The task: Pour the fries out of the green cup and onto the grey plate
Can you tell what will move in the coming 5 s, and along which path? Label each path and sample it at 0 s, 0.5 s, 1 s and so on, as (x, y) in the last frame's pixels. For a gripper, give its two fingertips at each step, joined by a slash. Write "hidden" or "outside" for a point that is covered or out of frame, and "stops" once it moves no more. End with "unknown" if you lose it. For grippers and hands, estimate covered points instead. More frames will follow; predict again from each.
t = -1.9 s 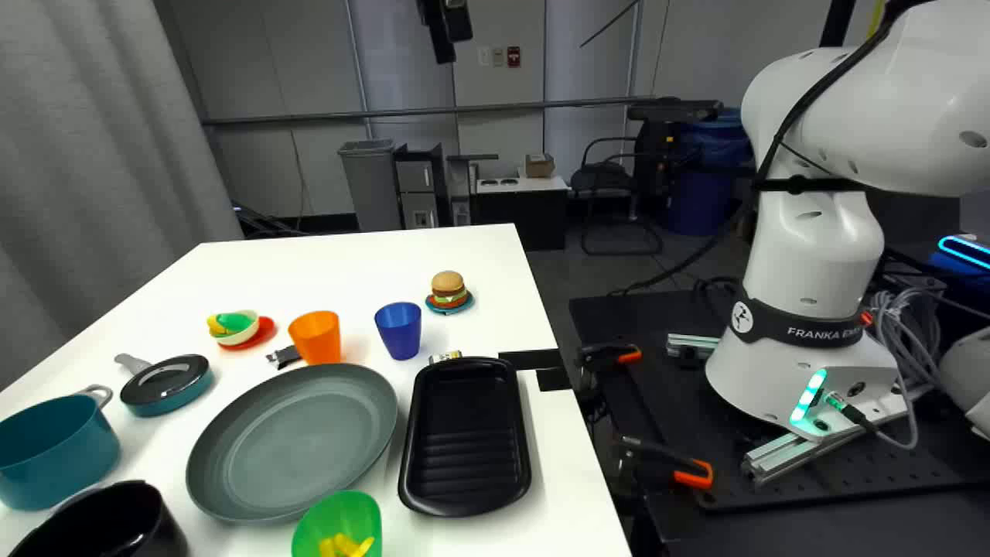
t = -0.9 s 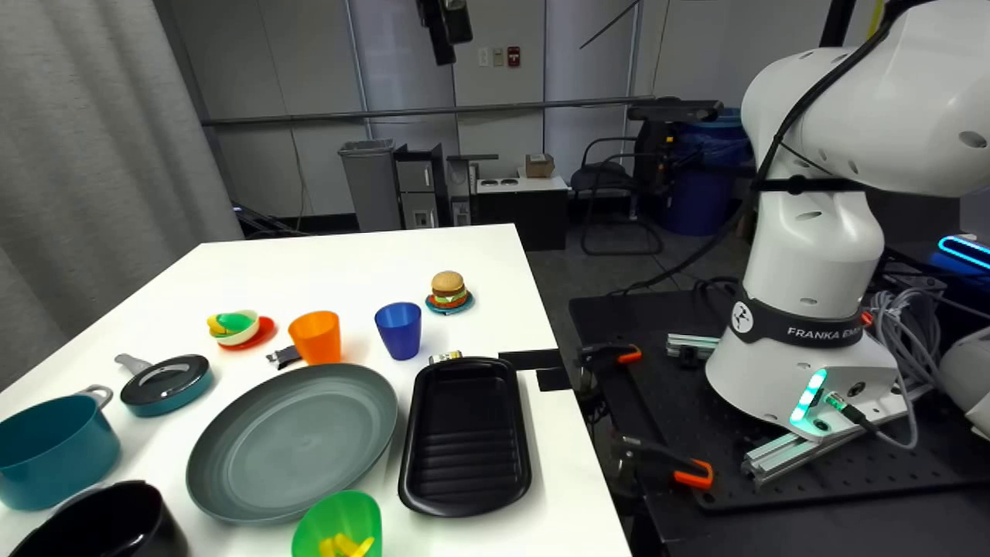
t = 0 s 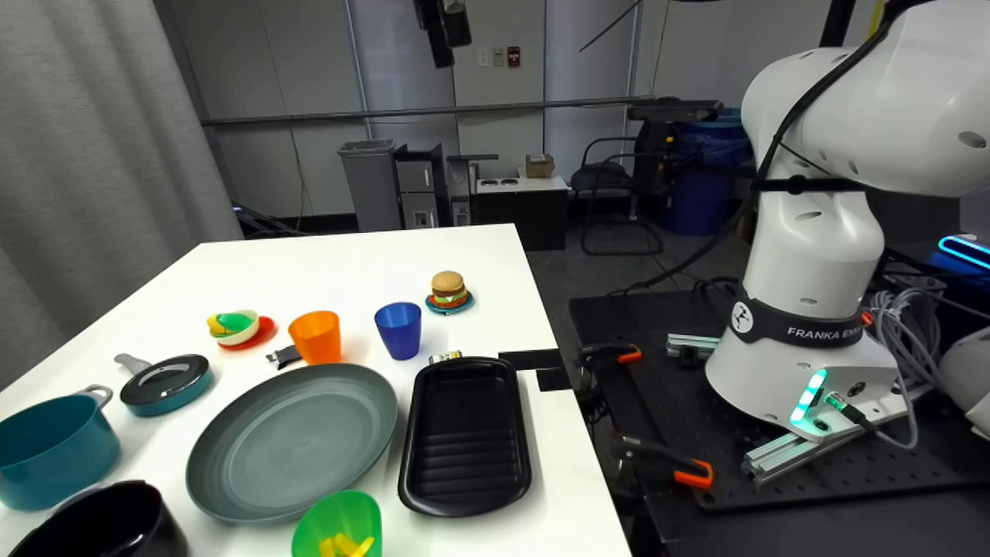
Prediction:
gripper: (446, 66)/(460, 48) (433, 92)/(445, 83) (433, 140)/(448, 141) (441, 185)/(461, 196) (436, 230)/(462, 251) (433, 272)/(464, 298) (402, 302)/(437, 335) (399, 333)/(440, 367) (403, 339)/(446, 372) (405, 349)/(448, 383) (379, 404)/(430, 442)

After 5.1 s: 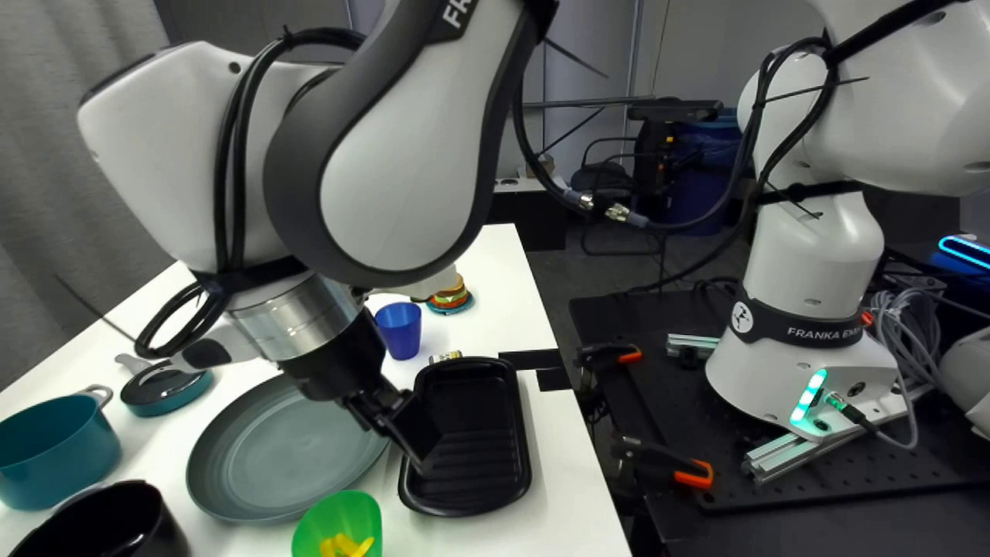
green cup: (339, 537) (339, 537) (339, 537) (339, 537) (344, 537) (344, 533) (322, 512) (248, 485) (186, 440) (165, 394) (159, 371)
yellow toy fry: (328, 551) (328, 551) (328, 551) (328, 551) (336, 552) (340, 551) (319, 521) (244, 484) (182, 434) hidden hidden
gripper: (373, 422)/(427, 460) (354, 475)/(416, 513) (350, 506)/(415, 546) (353, 530)/outside (374, 555)/outside outside (354, 528)/(357, 530) (294, 497)/(298, 500) (205, 452)/(208, 454) (188, 402)/(190, 405) (169, 386)/(171, 389)

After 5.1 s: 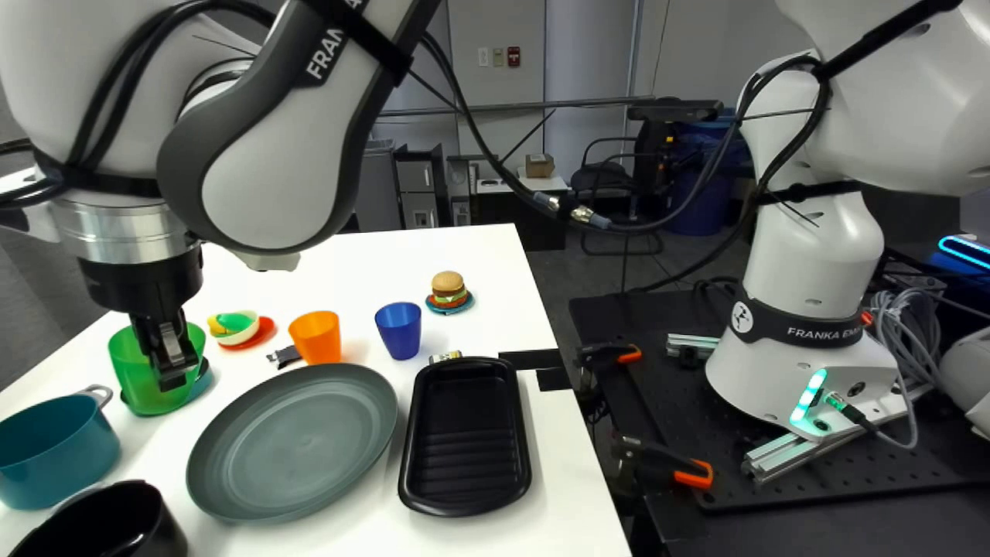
green cup: (158, 367) (174, 362) (157, 365) (152, 346) (166, 314) (143, 337) (140, 326) (140, 310) (130, 300) (136, 307) (124, 309)
yellow toy fry: hidden hidden hidden hidden hidden hidden hidden (250, 351) (320, 394) stops
gripper: (168, 381)/(170, 384) (184, 377)/(185, 380) (159, 395)/(160, 399) (149, 349)/(149, 352) (169, 339)/(167, 342) (137, 370)/(135, 373) (133, 340)/(130, 342) (134, 328)/(130, 329) (114, 301)/(110, 301) (123, 309)/(120, 308) (126, 318)/(122, 318)

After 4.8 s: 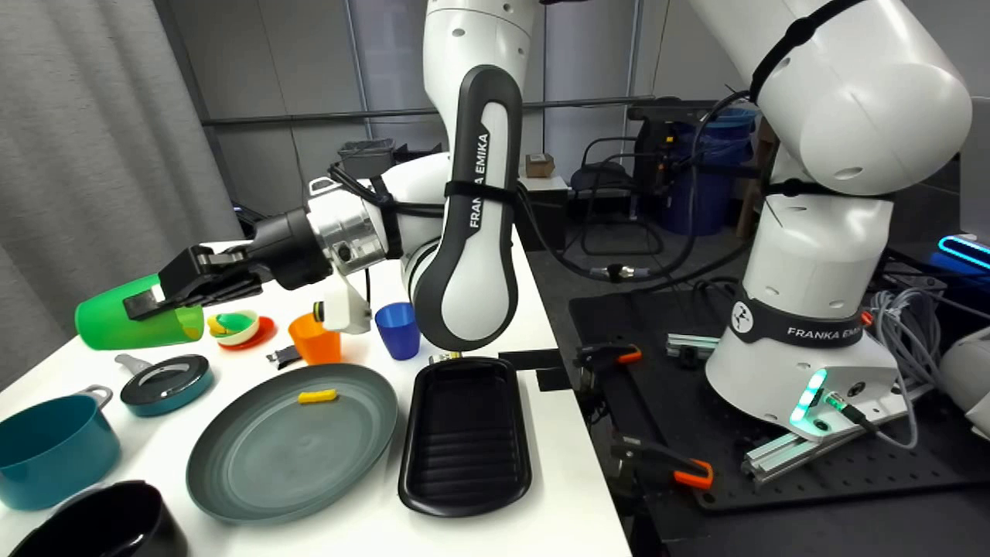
green cup: (141, 313) (101, 301) (82, 266) (63, 259) (61, 274) (52, 278) (91, 297) (204, 348) (323, 404) (358, 432) (390, 436)
yellow toy fry: (189, 320) (159, 311) (148, 296) (313, 418) (329, 400) (333, 395) (333, 395) (333, 395) hidden (333, 395) (333, 395)
yellow toy fry: hidden hidden (139, 282) (291, 435) (298, 409) stops
yellow toy fry: hidden hidden hidden (294, 456) (265, 492) (257, 501) stops
yellow toy fry: hidden hidden hidden (324, 467) (382, 470) (398, 470) (398, 470) (398, 470) (398, 470) (398, 470) hidden
gripper: (131, 314)/(127, 314) (91, 303)/(88, 302) (78, 264)/(75, 263) (65, 255)/(62, 254) (58, 267)/(55, 267) (38, 294)/(33, 295) (63, 311)/(59, 314) (213, 374)/(212, 377) (330, 426)/(330, 429) (371, 453)/(372, 456) (405, 454)/(406, 457)

